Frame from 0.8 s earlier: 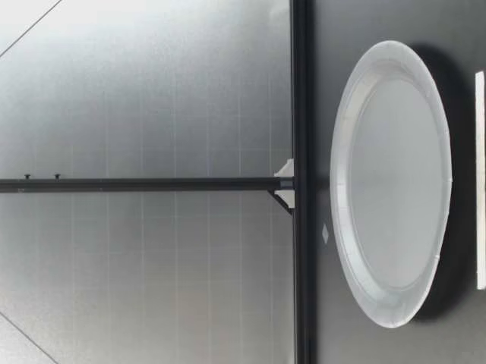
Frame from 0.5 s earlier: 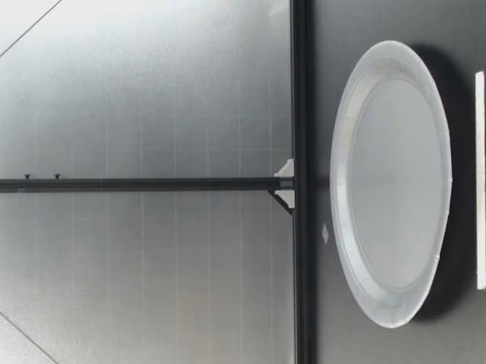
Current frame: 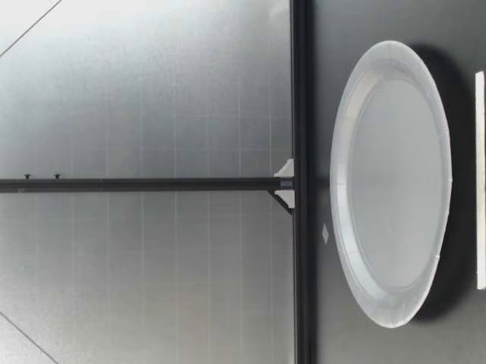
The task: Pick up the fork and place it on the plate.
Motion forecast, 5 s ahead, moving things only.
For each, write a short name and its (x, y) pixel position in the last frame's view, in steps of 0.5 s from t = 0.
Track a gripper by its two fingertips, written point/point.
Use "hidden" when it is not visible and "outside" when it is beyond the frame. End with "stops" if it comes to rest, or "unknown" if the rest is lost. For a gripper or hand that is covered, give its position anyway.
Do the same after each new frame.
silver fork: hidden hidden hidden hidden hidden hidden hidden (270, 161) (6, 216) (11, 161) (37, 145)
left gripper: outside (229, 337)/(228, 362) (376, 316)/(375, 358) (484, 299)/(484, 353) (484, 302)/(484, 342) (484, 311)/(484, 320) (449, 285)/(448, 293) (266, 158)/(260, 152) (14, 212)/(0, 220) (32, 152)/(0, 158) (57, 133)/(23, 138)
right gripper: outside outside outside outside outside outside outside outside (0, 24)/(0, 19) (48, 87)/(0, 85) (51, 88)/(11, 86)

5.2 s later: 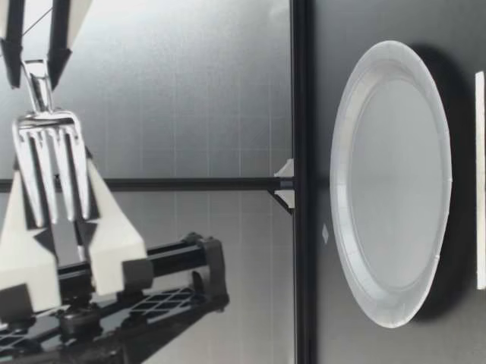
silver fork: (47, 138) (79, 152) (63, 150) (157, 111) (251, 73) (332, 39) (360, 23) (388, 29) (385, 27) (399, 18) (402, 17)
left gripper: (67, 125)/(32, 130) (111, 130)/(55, 130) (105, 161)/(0, 190) (133, 191)/(50, 213) (162, 220)/(100, 237) (187, 243)/(143, 255) (201, 239)/(161, 251) (204, 237)/(165, 248) (220, 235)/(185, 244) (220, 235)/(185, 245) (158, 230)/(136, 247)
right gripper: (52, 88)/(15, 86) (65, 86)/(29, 89) (74, 93)/(40, 91) outside outside outside outside outside outside outside (180, 33)/(167, 8)

